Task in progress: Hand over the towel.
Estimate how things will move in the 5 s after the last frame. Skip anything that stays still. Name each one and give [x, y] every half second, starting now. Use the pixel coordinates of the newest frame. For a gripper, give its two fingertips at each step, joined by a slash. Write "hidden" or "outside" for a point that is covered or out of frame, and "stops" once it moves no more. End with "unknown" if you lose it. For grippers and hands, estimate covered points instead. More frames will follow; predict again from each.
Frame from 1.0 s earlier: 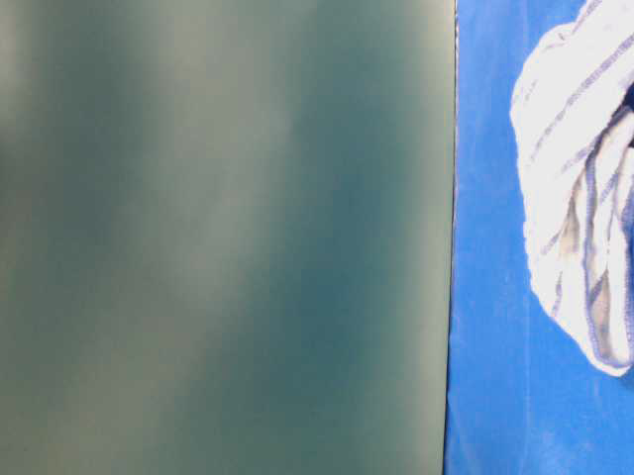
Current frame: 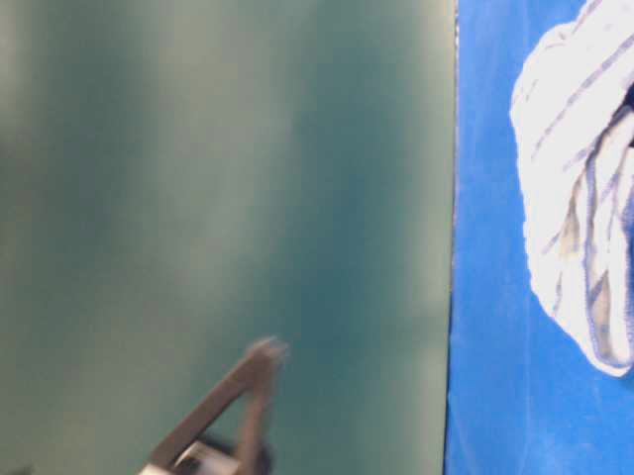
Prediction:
white towel with blue stripes: [583, 183] [583, 183] [584, 178] [549, 188] [346, 237] [252, 280] [248, 285] [272, 352] [272, 360] [265, 349] [220, 242]
left gripper: [273, 340]/[285, 348] [549, 228]/[555, 235] [621, 224]/[625, 234] [515, 244]/[519, 251] [263, 311]/[268, 317] [143, 357]/[149, 363] [136, 364]/[142, 370] [137, 375]/[142, 381] [147, 379]/[153, 386] [140, 373]/[148, 380] outside
right gripper: outside outside outside outside outside outside [185, 82]/[200, 75] [229, 277]/[235, 261] [236, 335]/[241, 323] [232, 330]/[237, 321] [186, 205]/[191, 197]

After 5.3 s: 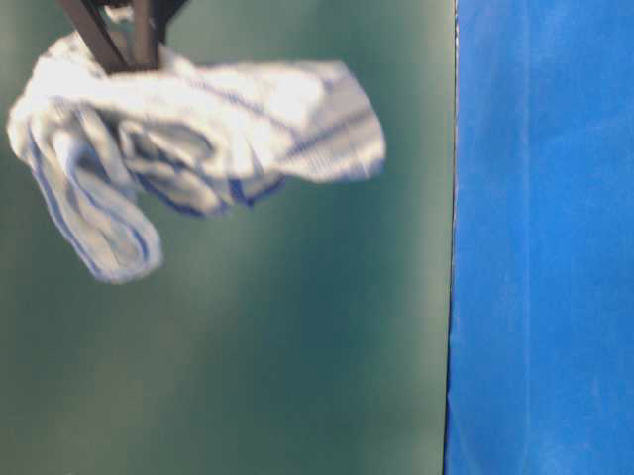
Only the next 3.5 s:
white towel with blue stripes: [178, 141] [273, 192] [530, 287] [560, 272] [560, 282] stops
right gripper: [142, 89]/[148, 82] [232, 151]/[237, 144] [500, 268]/[504, 261] [554, 237]/[558, 231] [506, 239]/[508, 231] [199, 168]/[210, 158] outside outside

